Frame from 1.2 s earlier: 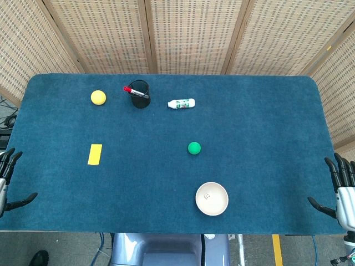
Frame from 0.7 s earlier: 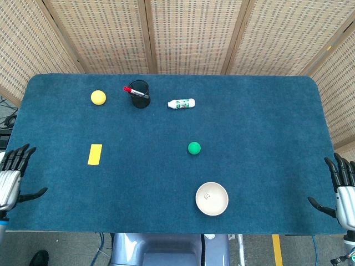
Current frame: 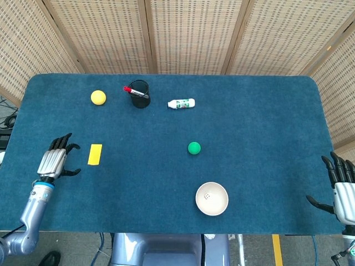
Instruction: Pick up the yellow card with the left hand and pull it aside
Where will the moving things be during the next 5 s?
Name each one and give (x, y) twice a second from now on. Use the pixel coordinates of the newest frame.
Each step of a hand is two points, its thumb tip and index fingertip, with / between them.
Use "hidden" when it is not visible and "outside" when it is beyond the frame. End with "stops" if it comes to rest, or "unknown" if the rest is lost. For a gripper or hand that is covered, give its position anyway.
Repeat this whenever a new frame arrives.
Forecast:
yellow card: (95, 155) (95, 155) (95, 155) (95, 155) (95, 154) (95, 154) (95, 154) (95, 154) (95, 153) (96, 149) (95, 131)
left robot hand: (80, 170)/(80, 148) (83, 167)/(82, 153) (86, 166)/(85, 154) (88, 165)/(87, 155) (89, 159)/(89, 149) (90, 147)/(89, 137) (83, 163)/(83, 152) (89, 163)/(91, 155) (89, 161)/(91, 156) (90, 154)/(90, 151) (90, 129)/(89, 124)

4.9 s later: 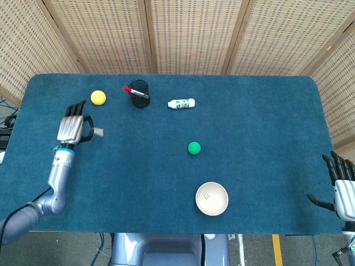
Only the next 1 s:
yellow card: (98, 131) (84, 127) (48, 178)
left robot hand: (93, 129)/(92, 127) (78, 130)/(77, 115) (38, 180)/(23, 139)
right robot hand: (307, 194)/(322, 155) (308, 194)/(324, 155) (311, 195)/(331, 156)

